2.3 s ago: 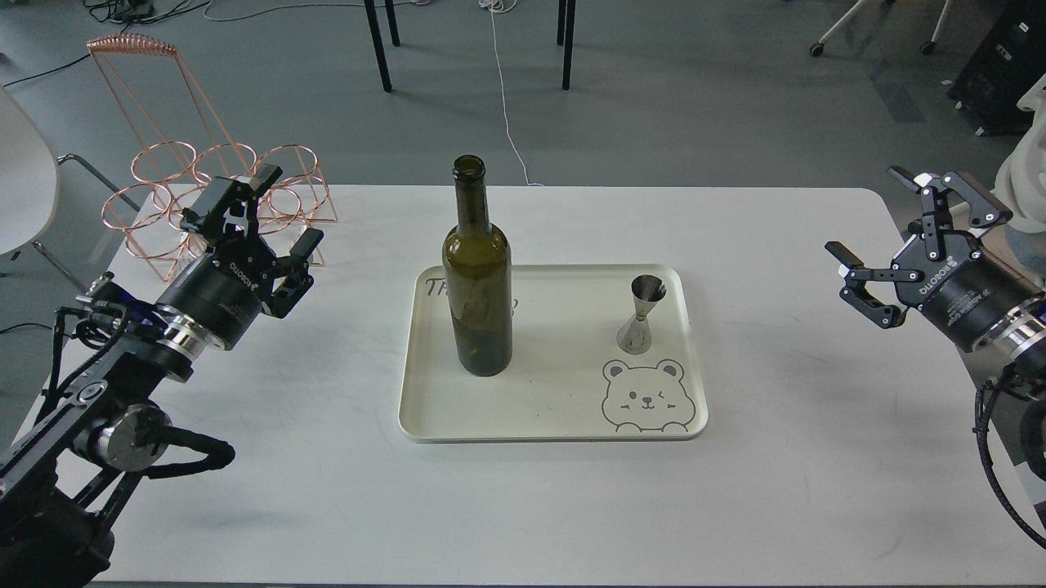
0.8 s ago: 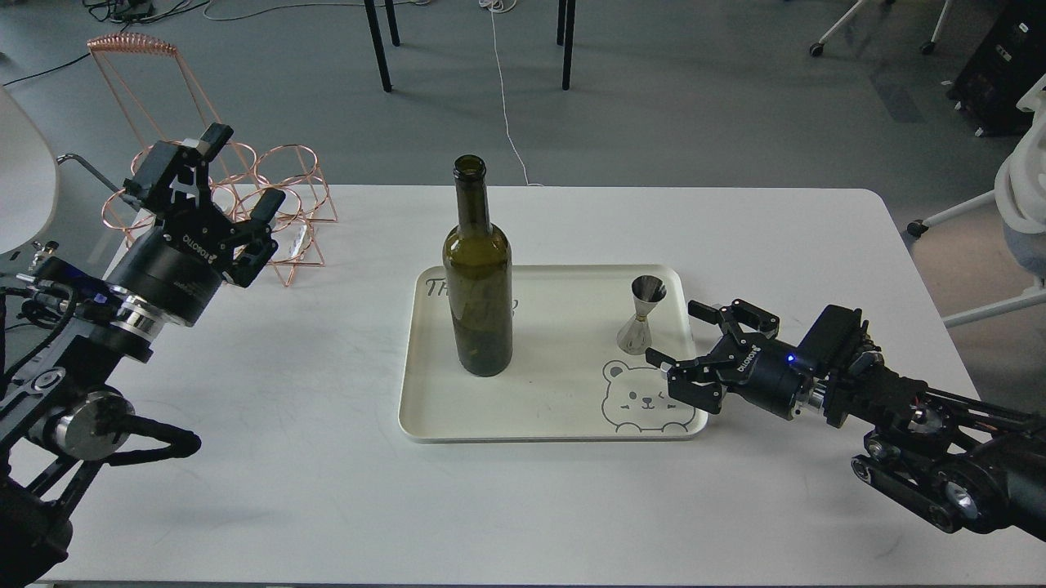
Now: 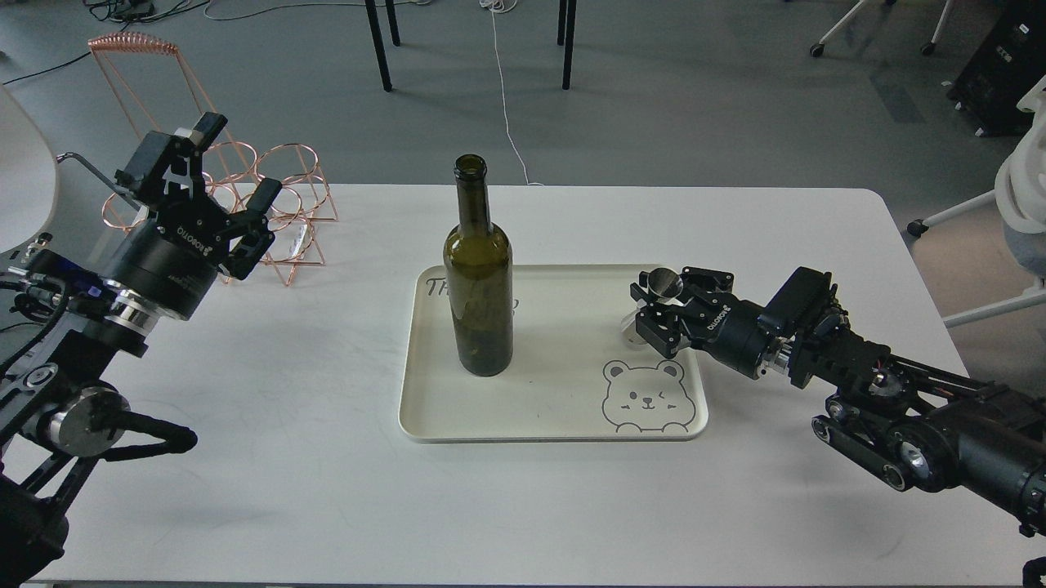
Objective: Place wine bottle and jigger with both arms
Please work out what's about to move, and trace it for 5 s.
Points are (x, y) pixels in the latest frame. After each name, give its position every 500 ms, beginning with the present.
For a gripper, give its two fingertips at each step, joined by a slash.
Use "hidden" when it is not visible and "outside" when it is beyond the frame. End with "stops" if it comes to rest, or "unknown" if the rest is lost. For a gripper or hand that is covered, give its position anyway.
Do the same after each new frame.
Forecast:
dark green wine bottle: (479, 279) (479, 279) (479, 279) (479, 279) (479, 279) (479, 279) (479, 279) (479, 279) (481, 284) (425, 227) (298, 92)
steel jigger: (649, 307) (816, 274) (831, 288) (808, 297) stops
robot's left gripper: (223, 121)/(279, 182) (227, 118)/(284, 179) (230, 116)/(288, 178) (230, 116)/(287, 177) (222, 114)/(278, 176) (233, 97)/(280, 155) (425, 238)/(385, 198) (480, 230)/(440, 184) (520, 197)/(513, 189) (494, 135)/(491, 132) outside
robot's right gripper: (634, 283)/(638, 279) (813, 221)/(820, 219) (808, 261)/(821, 259) (777, 270)/(821, 261) (836, 293)/(890, 280) (903, 281)/(932, 312) (884, 224)/(847, 290) (891, 227)/(853, 293) stops

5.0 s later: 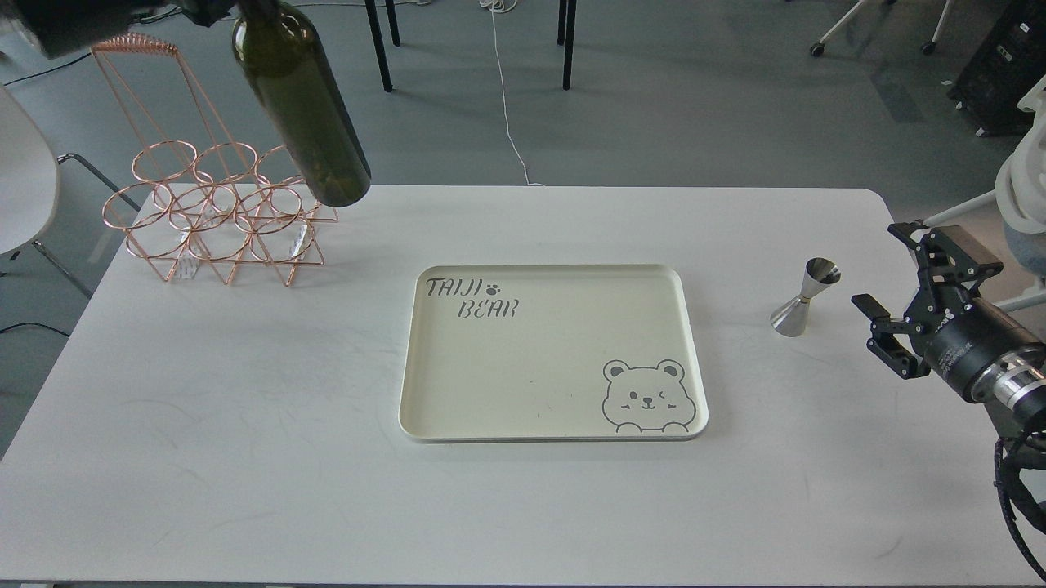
dark green wine bottle: (296, 90) (215, 107) (215, 111) (220, 113) (224, 110) (227, 108) (231, 113) (236, 128) (248, 154) (258, 176) (260, 181)
robot's left gripper: outside outside outside outside outside outside outside outside (239, 26)/(233, 25) (261, 61)/(242, 58) (270, 69)/(219, 62)

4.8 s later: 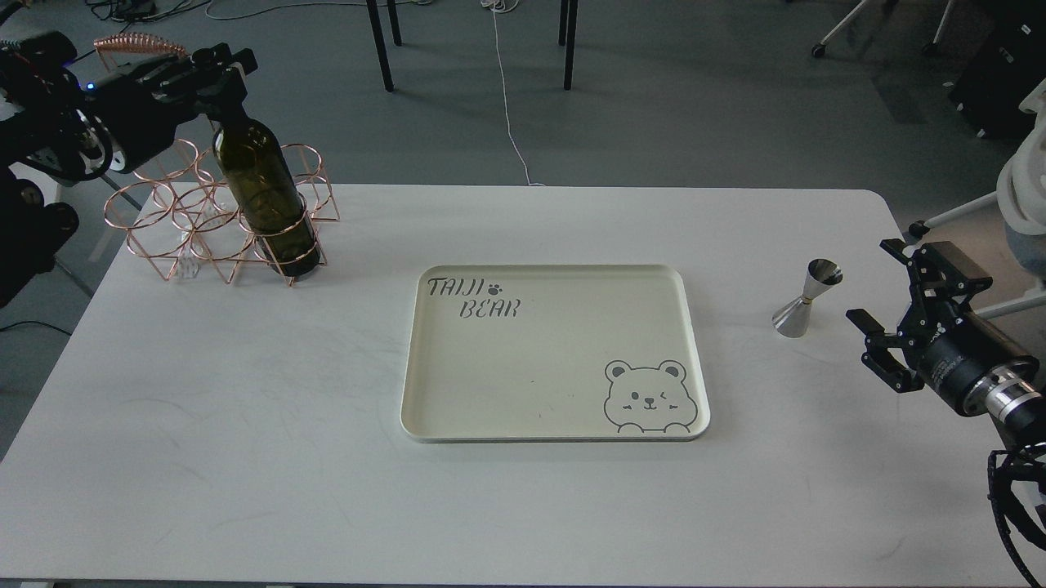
robot's left gripper: (271, 70)/(223, 62) (249, 62)/(248, 62) (268, 76)/(212, 67) (244, 67)/(244, 67) (256, 64)/(229, 59) (264, 71)/(205, 60) (174, 67)/(110, 52) outside outside outside/(424, 59) (365, 100)/(414, 164)
robot's right gripper: (889, 243)/(854, 307) (890, 240)/(855, 305) (890, 241)/(855, 305) (889, 241)/(854, 305) (889, 241)/(854, 305) (887, 242)/(852, 306) (890, 240)/(854, 304) (902, 218)/(864, 283) (936, 167)/(889, 234) (923, 146)/(873, 214) (890, 148)/(839, 215)

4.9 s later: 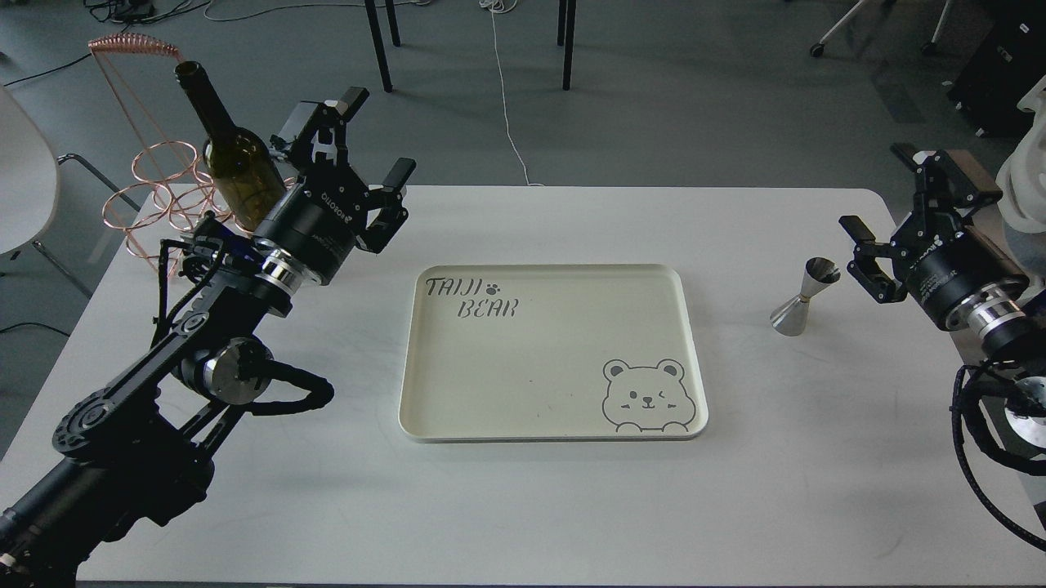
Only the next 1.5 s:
robot's left gripper: (366, 95)/(414, 160) (360, 107)/(413, 169) (389, 130)/(440, 191) (359, 110)/(412, 172)
robot's right gripper: (899, 147)/(849, 214) (913, 119)/(857, 188) (925, 114)/(866, 183) (912, 115)/(854, 184)

